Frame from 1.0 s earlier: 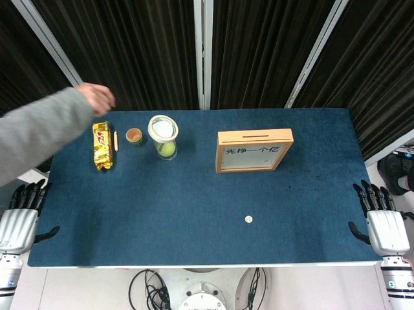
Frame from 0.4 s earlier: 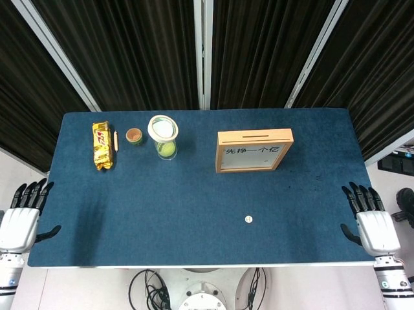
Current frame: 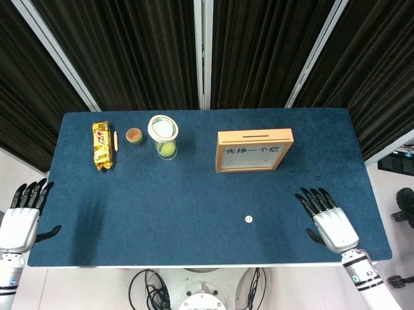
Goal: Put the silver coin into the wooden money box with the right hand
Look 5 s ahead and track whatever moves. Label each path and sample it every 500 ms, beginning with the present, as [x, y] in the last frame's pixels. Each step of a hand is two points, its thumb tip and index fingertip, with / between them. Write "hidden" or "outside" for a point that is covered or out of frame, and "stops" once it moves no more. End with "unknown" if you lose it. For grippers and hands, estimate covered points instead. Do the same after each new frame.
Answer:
left robot hand: [61, 226]/[53, 183] [58, 228]/[50, 184] [56, 229]/[47, 185] stops
right robot hand: [307, 229]/[296, 194] [271, 231]/[250, 205] [263, 229]/[245, 210] [256, 227]/[245, 212] [254, 225]/[246, 214] [253, 223]/[246, 215] [253, 225]/[250, 218] [255, 226]/[250, 218] [254, 227]/[243, 212] [254, 228]/[243, 214] [253, 227]/[248, 220]

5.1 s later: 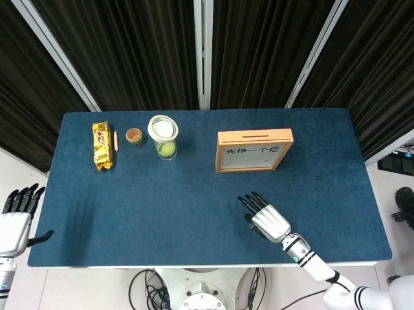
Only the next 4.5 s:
silver coin: [252, 225] [254, 225] [258, 208] [268, 169] [276, 136] hidden hidden hidden hidden [243, 164]
right robot hand: [253, 227]/[248, 222] [253, 227]/[250, 223] [259, 209]/[256, 204] [270, 171]/[268, 164] [275, 137]/[273, 131] [261, 135]/[259, 128] [262, 137]/[261, 130] [261, 138]/[260, 132] [261, 138]/[259, 132] [262, 141]/[259, 113]

